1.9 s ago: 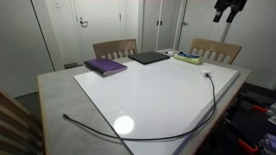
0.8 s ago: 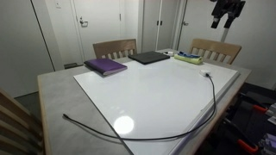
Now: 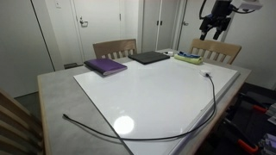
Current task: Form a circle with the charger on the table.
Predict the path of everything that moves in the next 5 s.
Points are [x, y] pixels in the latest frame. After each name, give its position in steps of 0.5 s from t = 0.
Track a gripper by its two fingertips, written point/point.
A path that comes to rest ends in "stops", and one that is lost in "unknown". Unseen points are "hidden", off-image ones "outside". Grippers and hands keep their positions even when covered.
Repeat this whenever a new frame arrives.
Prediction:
gripper: [214, 39]/[202, 40] [212, 46]/[200, 47] [215, 54]/[202, 55] [214, 60]/[202, 61] [213, 65]/[201, 66] [213, 69]/[201, 70] [215, 71]/[203, 72] [214, 73]/[202, 74] [208, 74]/[202, 75] [205, 73]/[199, 74] [201, 71]/[197, 73]

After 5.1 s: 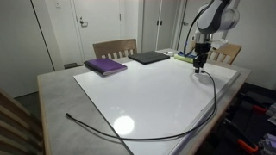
gripper: [200, 71]/[197, 73] [196, 70]/[194, 72] [183, 67]/[183, 70] [179, 67]/[181, 70] [178, 73]/[181, 76] [173, 81]/[180, 84] [172, 81]/[179, 84] [164, 79]/[173, 82] [159, 85]/[169, 87] [160, 91]/[172, 92] [155, 86]/[174, 88]

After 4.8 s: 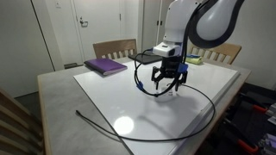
gripper: [157, 89]/[174, 90] [155, 79]/[173, 83] [155, 77]/[172, 82] [156, 81]/[172, 88] [152, 87]/[164, 98] [153, 88]/[164, 99] [149, 84]/[155, 98] [132, 90]/[135, 105] [119, 96]/[118, 112] [123, 98]/[121, 115] [119, 103]/[116, 122]

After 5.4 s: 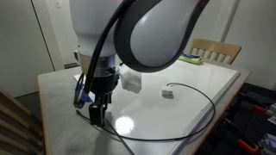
white charger with black cable: [158, 118] [158, 118] [158, 118] [158, 118] [158, 118] [158, 118] [158, 118] [160, 117] [161, 116] [163, 111] [164, 106]
gripper: [108, 104]/[101, 125] [97, 105]/[82, 123] [88, 105]/[68, 120] [86, 105]/[65, 121] [87, 106]/[66, 122] [87, 106]/[66, 122] [86, 107]/[76, 115] [83, 110]/[82, 112] [84, 111]/[83, 113] [86, 99]/[85, 100] [93, 82]/[92, 83]

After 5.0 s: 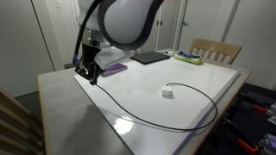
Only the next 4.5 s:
white charger with black cable: [164, 106] [165, 105] [168, 105] [173, 105] [175, 105] [175, 105] [177, 102] [178, 97] [180, 96] [181, 95]
gripper: [93, 82]/[92, 83] [93, 82]/[92, 82] [111, 73]/[109, 74] [129, 73]/[128, 73] [137, 71]/[136, 71] [140, 72]/[139, 72] [153, 69]/[152, 69] [164, 65]/[163, 65] [177, 66]/[177, 66] [181, 70]/[181, 69]

